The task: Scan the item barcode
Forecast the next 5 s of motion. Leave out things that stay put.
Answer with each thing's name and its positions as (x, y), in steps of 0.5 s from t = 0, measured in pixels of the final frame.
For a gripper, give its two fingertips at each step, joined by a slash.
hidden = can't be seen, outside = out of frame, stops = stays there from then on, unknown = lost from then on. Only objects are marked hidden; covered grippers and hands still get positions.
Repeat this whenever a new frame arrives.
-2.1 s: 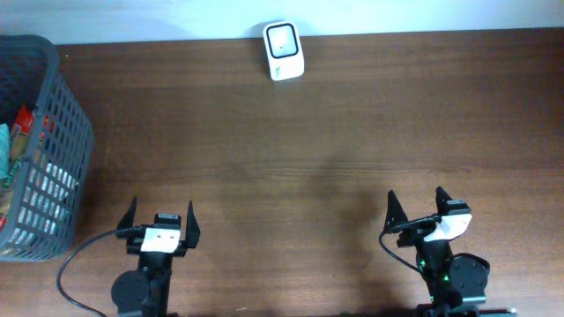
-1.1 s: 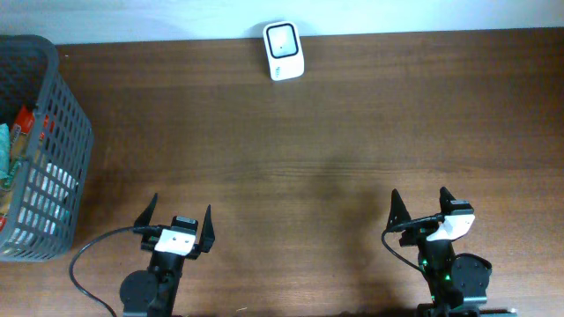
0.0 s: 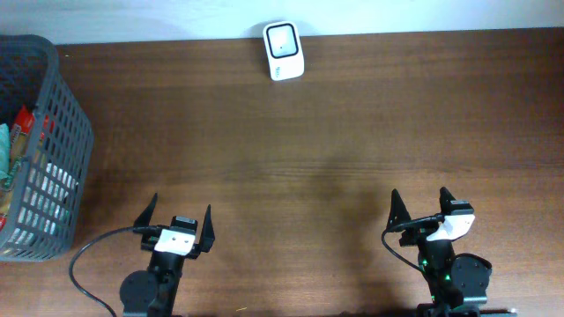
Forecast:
left gripper: (157, 193)/(210, 204) (154, 192)/(208, 202) (150, 183)/(206, 193) (145, 167)/(202, 177) (145, 129)/(202, 143) (158, 119)/(215, 134) (159, 120)/(215, 134) outside outside outside (0, 150)/(14, 151)

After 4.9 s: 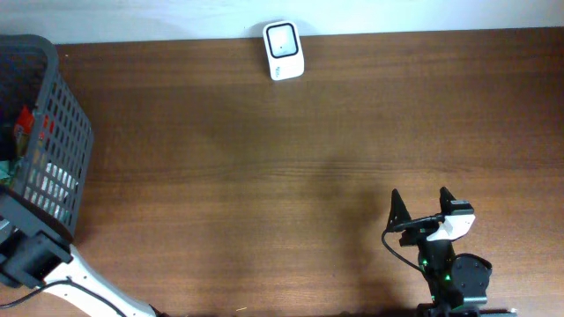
teal wipes packet: (3, 155) hidden (144, 91) (272, 161) (289, 161) stops
left gripper: (0, 150)/(14, 151) outside (132, 88)/(152, 92) (263, 154)/(284, 171) (284, 144)/(312, 164) (159, 26)/(185, 30) outside (1, 140)/(20, 143) (2, 150)/(25, 153) stops

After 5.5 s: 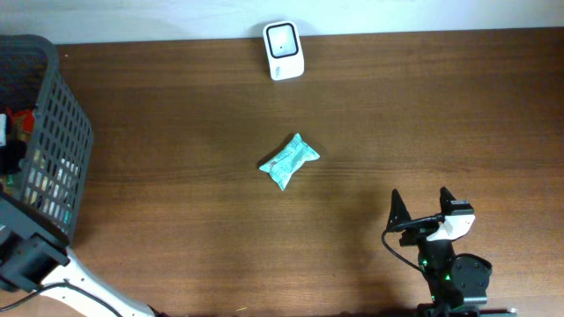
orange spaghetti pack: (15, 168) (15, 168) (13, 168) (10, 167) hidden (175, 102) (218, 151) (239, 165) (245, 167) stops
left gripper: (2, 153)/(25, 156) (1, 167)/(20, 169) (0, 175)/(15, 177) (0, 179)/(11, 180) outside (157, 116)/(179, 121) (205, 160)/(224, 162) (198, 131)/(225, 134) outside (12, 145)/(37, 150) (14, 150)/(37, 153)

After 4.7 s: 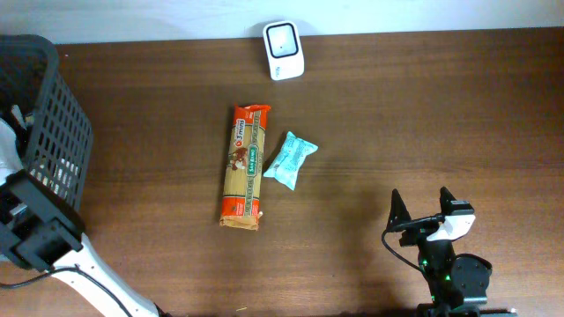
pale yellow snack bag: (18, 160) hidden (129, 108) (147, 121) (177, 142) (207, 163) stops
white tube with gold cap: hidden (38, 190) hidden hidden hidden (38, 190) (34, 186) (16, 165) (2, 125) (152, 81) (266, 135)
left gripper: (12, 145)/(37, 150) outside (119, 111)/(141, 113) outside outside outside (3, 164)/(27, 168) (7, 167)/(25, 171) outside (179, 63)/(200, 67) (260, 123)/(281, 128)

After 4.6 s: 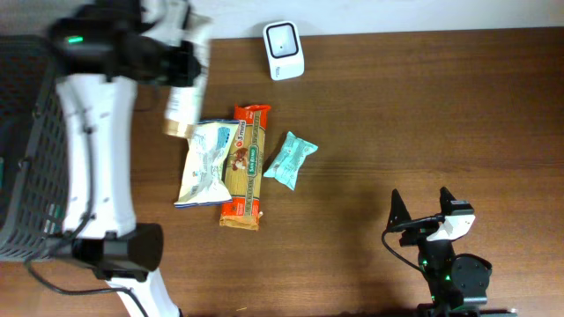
teal wipes packet: (291, 160) (291, 160) (299, 160) stops
white tube with gold cap: (189, 77) (285, 150) (278, 155) stops
small teal tissue pack: (55, 218) (55, 218) hidden (55, 218) (55, 218) (56, 222) (22, 195) (43, 142) (157, 117) (251, 165) (291, 172)
left gripper: (179, 63)/(200, 67) (280, 137)/(301, 143) (206, 68)/(231, 71) outside (0, 183)/(21, 188) (9, 198)/(35, 207) outside outside (146, 100)/(171, 102) (229, 134)/(253, 139) (237, 104)/(263, 110)

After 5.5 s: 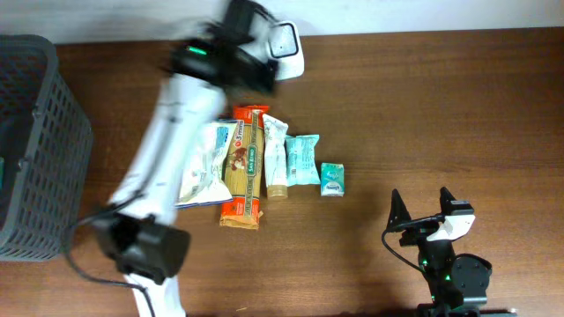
small teal tissue pack: (1, 173) (1, 173) (1, 173) (1, 173) (2, 174) (3, 156) (38, 91) (212, 127) (324, 147) (338, 145) (342, 144)
left gripper: (245, 75)/(273, 81) outside outside outside outside (0, 162)/(17, 164) outside outside (314, 139)/(322, 163) (332, 135)/(333, 161) (338, 132)/(334, 160)

